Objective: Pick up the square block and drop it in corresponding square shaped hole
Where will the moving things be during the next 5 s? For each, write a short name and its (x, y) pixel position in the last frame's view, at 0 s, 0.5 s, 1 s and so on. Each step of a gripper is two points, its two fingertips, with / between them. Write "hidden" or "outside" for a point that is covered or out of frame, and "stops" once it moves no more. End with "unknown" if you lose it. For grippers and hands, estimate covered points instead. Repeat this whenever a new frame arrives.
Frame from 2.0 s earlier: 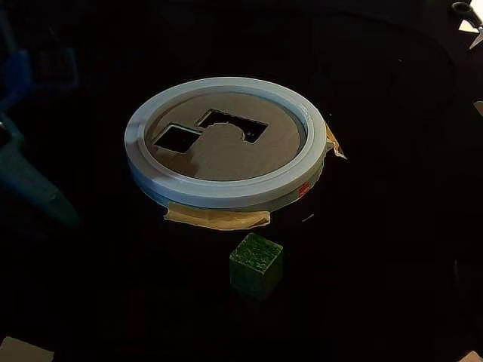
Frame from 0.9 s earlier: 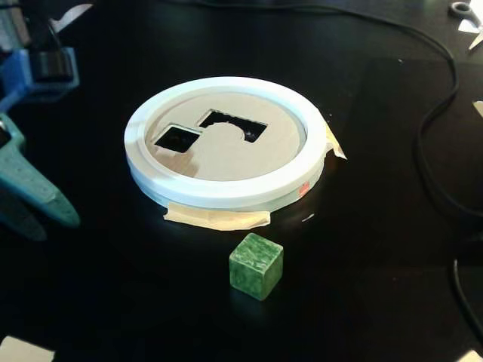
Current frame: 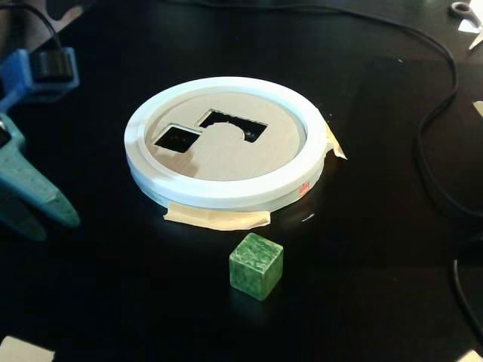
green cube block: (257, 265) (257, 265) (257, 265) (257, 265) (257, 265) (257, 265) (257, 265) (257, 265) (256, 265) (250, 261) (247, 259)
gripper: (62, 248)/(89, 237) (62, 248)/(89, 237) (62, 247)/(90, 237) (62, 247)/(90, 237) (63, 150)/(81, 114) (191, 115)/(245, 93) (220, 208)/(295, 225) (212, 255)/(282, 285) (214, 267)/(284, 298) (214, 270)/(260, 291) (233, 252)/(286, 274)

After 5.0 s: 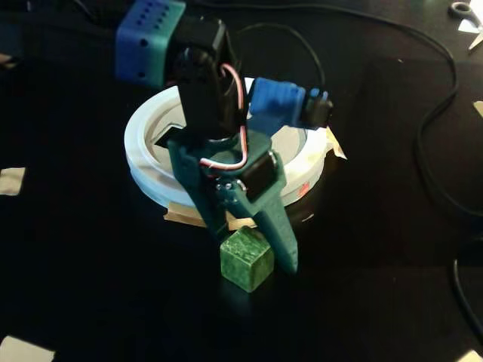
green cube block: (247, 259) (246, 257) (242, 256) (222, 189) (196, 79) (183, 75) (180, 95) (182, 110) (179, 125) (177, 131) (177, 133)
gripper: (233, 252)/(286, 274) (241, 249)/(272, 262) (238, 249)/(259, 258) (215, 179)/(237, 186) (184, 67)/(206, 68) (172, 77)/(193, 80) (170, 92)/(191, 96) (171, 109)/(191, 113) (165, 132)/(185, 138) (164, 128)/(203, 140) (159, 112)/(202, 124)

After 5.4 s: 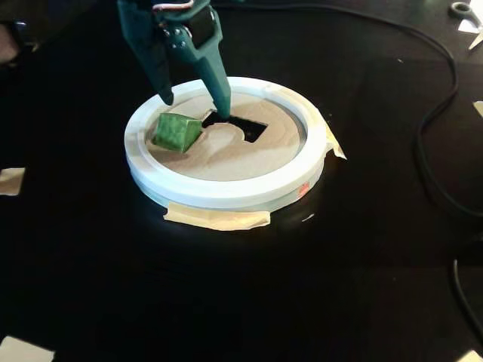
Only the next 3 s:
gripper: (175, 109)/(218, 118) (166, 142)/(207, 154) (166, 135)/(210, 147) (152, 95)/(198, 103) (75, 80)/(115, 76) (43, 156)/(56, 146) (48, 236)/(69, 242)

